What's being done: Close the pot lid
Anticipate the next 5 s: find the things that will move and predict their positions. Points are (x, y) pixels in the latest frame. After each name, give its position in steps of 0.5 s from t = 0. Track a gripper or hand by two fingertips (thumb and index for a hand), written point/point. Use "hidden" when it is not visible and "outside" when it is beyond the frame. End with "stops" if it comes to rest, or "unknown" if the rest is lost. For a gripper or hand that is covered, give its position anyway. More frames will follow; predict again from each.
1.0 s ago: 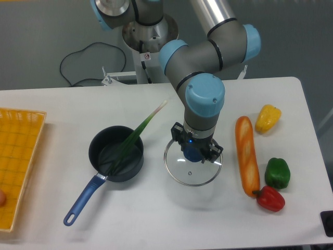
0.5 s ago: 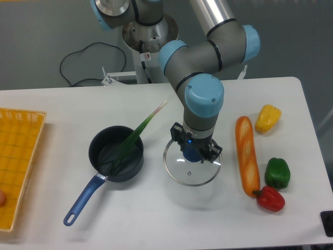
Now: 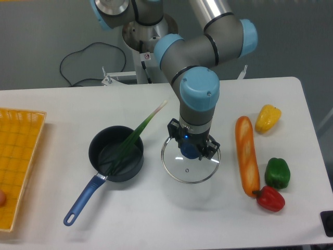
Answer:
glass pot lid with blue knob: (190, 159) (182, 151) (164, 143) (147, 139) (136, 138) (126, 139) (122, 140) (120, 141) (120, 143) (119, 145) (117, 146)
gripper: (196, 156)/(186, 149) (188, 149)/(177, 142) (169, 143)/(159, 136) (152, 139)/(142, 132) (137, 139)/(127, 132) (130, 139)/(121, 131) (125, 142)/(115, 135) (123, 143)/(113, 136) (123, 144)/(113, 137) (121, 148)/(111, 141) (120, 147)/(110, 140)

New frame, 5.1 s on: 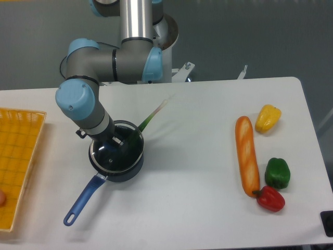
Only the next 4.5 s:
hand on the right: outside outside outside outside outside outside outside (139, 155)/(155, 153) (147, 159)/(157, 155) (155, 163)/(160, 158)
gripper: (120, 147)/(110, 140) (119, 148)/(109, 141) (118, 151)/(107, 143) (120, 152)/(104, 141) (122, 153)/(102, 139) (123, 151)/(101, 137) (138, 141)/(113, 128) (184, 133)/(159, 118) (242, 114)/(216, 99) (279, 108)/(253, 91)

